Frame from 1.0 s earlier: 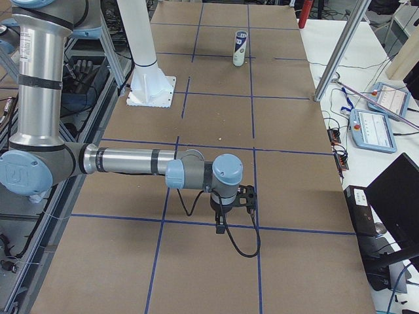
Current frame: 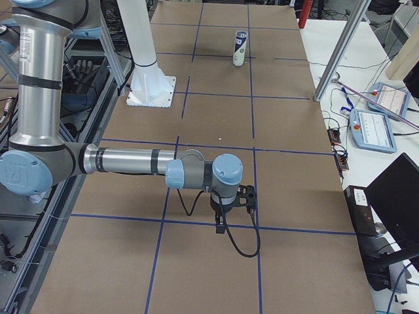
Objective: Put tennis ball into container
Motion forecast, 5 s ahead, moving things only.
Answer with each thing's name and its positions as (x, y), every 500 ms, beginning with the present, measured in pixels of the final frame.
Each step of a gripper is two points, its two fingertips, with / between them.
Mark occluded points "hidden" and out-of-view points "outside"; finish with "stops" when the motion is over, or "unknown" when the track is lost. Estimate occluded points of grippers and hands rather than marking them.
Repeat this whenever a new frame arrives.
right gripper: outside (245, 7)/(245, 3) (249, 20)/(249, 15) (247, 29)/(247, 25) (247, 33)/(247, 29) (246, 35)/(246, 30) (244, 37)/(244, 33) (242, 39)/(242, 35) (244, 33)/(244, 29) (246, 27)/(246, 23) (249, 23)/(249, 19)

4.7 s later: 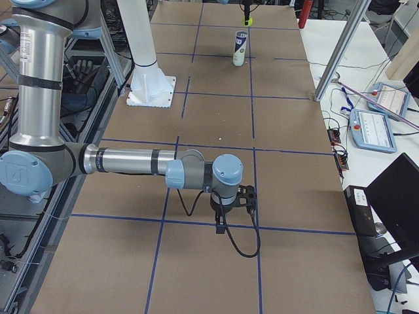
yellow tennis ball: (247, 21) (250, 18) (252, 16) (248, 25) (246, 27) (244, 30) (242, 34) (241, 37) stops
right gripper: (247, 25)/(247, 21) (250, 22)/(250, 18) (253, 20)/(252, 16) (248, 29)/(248, 25) (246, 31)/(246, 27) (245, 32)/(244, 28) (244, 33)/(243, 28) (243, 33)/(242, 28) (243, 31)/(242, 26) (244, 20)/(244, 15) (245, 7)/(245, 2)

